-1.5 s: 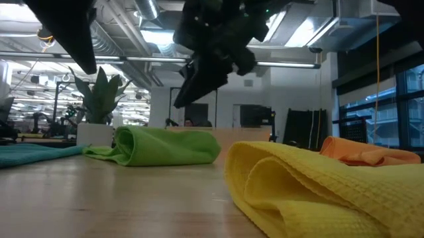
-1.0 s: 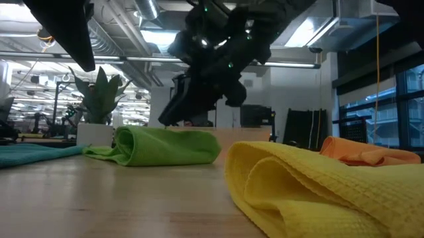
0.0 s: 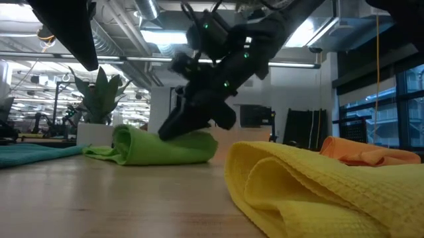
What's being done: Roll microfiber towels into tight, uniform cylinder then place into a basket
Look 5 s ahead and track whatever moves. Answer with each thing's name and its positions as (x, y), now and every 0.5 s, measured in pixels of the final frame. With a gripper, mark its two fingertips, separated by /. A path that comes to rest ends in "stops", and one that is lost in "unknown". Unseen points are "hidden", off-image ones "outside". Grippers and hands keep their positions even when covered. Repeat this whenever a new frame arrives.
robot's left gripper: (94, 70)/(93, 68) (100, 67)/(100, 66) (114, 78)/(113, 79) (155, 117)/(155, 120) (158, 125)/(158, 129) (157, 139)/(156, 145) (152, 151)/(149, 158) (147, 165)/(144, 172) (138, 175)/(138, 175) (138, 146)/(138, 146) (155, 124)/(155, 124)
robot's right gripper: (162, 138)/(160, 134) (177, 109)/(175, 107) (229, 70)/(225, 72) (261, 54)/(255, 57) stops

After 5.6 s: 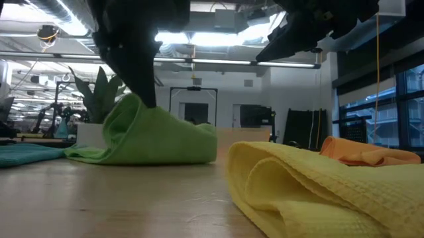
green microfiber towel: (150, 136) (139, 144) (135, 148) (136, 148) (134, 147) stops
robot's left gripper: (152, 106)/(152, 106) (115, 138)/(115, 138) (110, 145)/(110, 145) (113, 145)/(117, 146) (105, 134)/(109, 136) (107, 119)/(111, 121) (113, 96)/(117, 97) (106, 90)/(110, 90) stops
robot's right gripper: (262, 57)/(256, 60) (262, 57)/(257, 60) (262, 57)/(257, 60) (262, 57)/(257, 60) (262, 57)/(257, 60) (255, 72)/(249, 73) (228, 112)/(220, 107) (194, 147)/(185, 136) (186, 154)/(180, 143) (185, 164)/(179, 153) (185, 163)/(184, 162)

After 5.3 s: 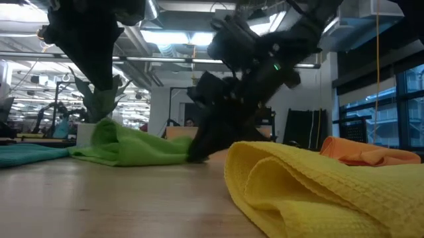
green microfiber towel: (132, 147) (151, 145) (151, 136) (146, 139) (142, 141) stops
robot's left gripper: (103, 90)/(107, 90) (94, 88)/(97, 87) (84, 84)/(86, 83) (85, 84)/(87, 83) (85, 84)/(87, 83) (85, 84)/(87, 83) (83, 84)/(86, 83) (71, 82)/(72, 81) (49, 76)/(50, 75) (52, 77)/(53, 76) (49, 77)/(49, 76)
robot's right gripper: (189, 163)/(189, 162) (200, 140)/(200, 140) (182, 117)/(182, 117) (175, 130)/(175, 130) (171, 137)/(171, 137) (169, 136)/(170, 137) (167, 121)/(169, 123) (165, 110)/(162, 112) (144, 132)/(143, 130) (142, 141)/(143, 138) (144, 121)/(144, 119)

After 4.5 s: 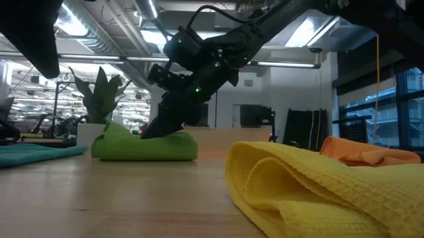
green microfiber towel: (142, 145) (143, 144) (143, 144) (143, 145) (145, 145) (149, 140) (153, 135) (157, 137) (160, 142) stops
robot's left gripper: (52, 77)/(53, 76) (49, 77)/(49, 76) (35, 75)/(35, 75) (36, 75)/(35, 75) (36, 75)/(36, 74) (36, 75)/(36, 75) (29, 76)/(28, 75) stops
robot's right gripper: (142, 141)/(143, 138) (144, 121)/(144, 119) (167, 144)/(158, 136) (178, 160)/(167, 149) (176, 163)/(167, 152) (172, 160)/(172, 160) (178, 120)/(177, 120) (171, 128)/(171, 128) (178, 141)/(178, 142) stops

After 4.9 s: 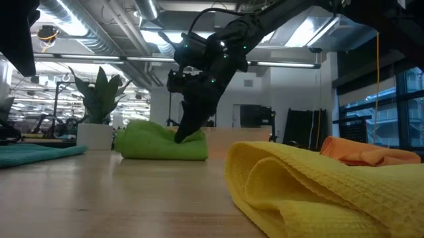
robot's left gripper: (29, 76)/(29, 75) (29, 76)/(29, 75) (29, 76)/(29, 75) (20, 73)/(20, 72) (16, 71)/(15, 70) (22, 73)/(22, 72) stops
robot's right gripper: (177, 141)/(178, 142) (175, 140)/(176, 141) (174, 121)/(176, 123) (180, 117)/(177, 118) (168, 131)/(167, 129) (175, 141)/(175, 139) (162, 120)/(163, 119) (158, 126)/(157, 126) (159, 146)/(160, 146) (166, 157)/(165, 156) (170, 166)/(170, 165)

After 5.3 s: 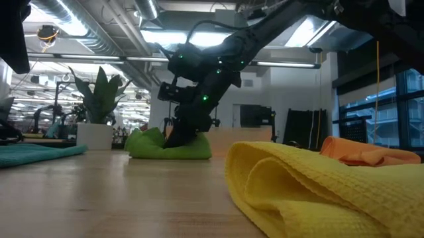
green microfiber towel: (168, 145) (161, 139) (165, 128) (190, 118) (215, 109) (231, 111) (232, 129) (230, 139) stops
robot's left gripper: (22, 73)/(22, 72) (9, 74)/(8, 73) (6, 74)/(5, 73) (3, 74)/(2, 73) (13, 66)/(11, 66) (42, 68)/(42, 69) (61, 74)/(62, 75) (64, 75)/(66, 77) stops
robot's right gripper: (169, 162)/(169, 162) (156, 138)/(156, 138) (162, 118)/(162, 117) (179, 91)/(179, 91) (217, 78)/(217, 77) (219, 109)/(219, 108) (225, 136)/(225, 135) (216, 138)/(216, 137) (219, 139)/(218, 136) (215, 115)/(216, 112) (218, 111)/(216, 115)

